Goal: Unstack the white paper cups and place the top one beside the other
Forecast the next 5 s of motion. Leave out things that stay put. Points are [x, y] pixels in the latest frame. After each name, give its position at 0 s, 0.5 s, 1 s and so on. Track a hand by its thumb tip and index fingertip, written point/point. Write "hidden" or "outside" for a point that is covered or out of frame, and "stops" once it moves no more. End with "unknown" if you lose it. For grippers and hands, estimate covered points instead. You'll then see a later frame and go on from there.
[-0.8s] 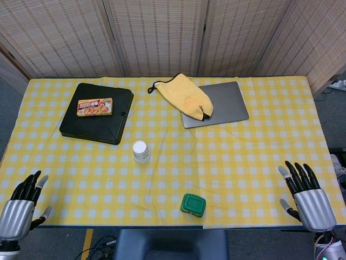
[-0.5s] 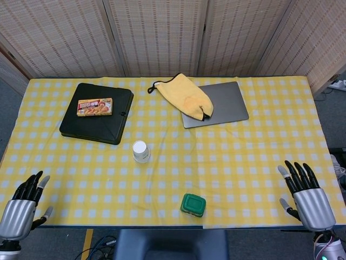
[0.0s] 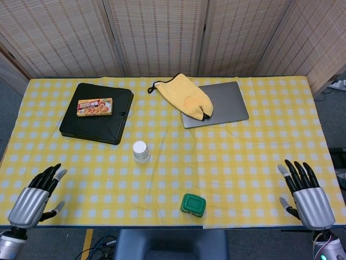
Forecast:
white paper cup: [141, 151] [141, 151] [141, 151] [141, 151] [141, 151] [141, 151] [141, 152] [141, 152] [141, 152] [128, 145] [112, 150]
left robot hand: [63, 202]/[66, 170] [88, 182]/[95, 153] [113, 166]/[123, 140] [131, 160]/[142, 137] [138, 158]/[149, 137] [137, 157]/[147, 137] [134, 156]/[143, 139] [133, 155]/[141, 142] [133, 154]/[140, 140] [119, 151]/[126, 134] [104, 155]/[109, 139]
right robot hand: [281, 198]/[279, 165] [281, 199]/[280, 166] [284, 197]/[283, 164] [286, 195]/[287, 161] [288, 194]/[289, 160] [289, 194]/[291, 159] [289, 194]/[290, 160] [288, 194]/[290, 160] [288, 194]/[289, 160] [286, 196]/[287, 161] [284, 196]/[284, 162]

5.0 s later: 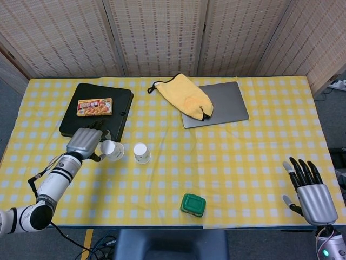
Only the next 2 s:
left robot hand: [104, 155]/[109, 139] [103, 156]/[108, 140] [104, 158]/[112, 136] [96, 161]/[102, 131] [62, 181]/[60, 149]

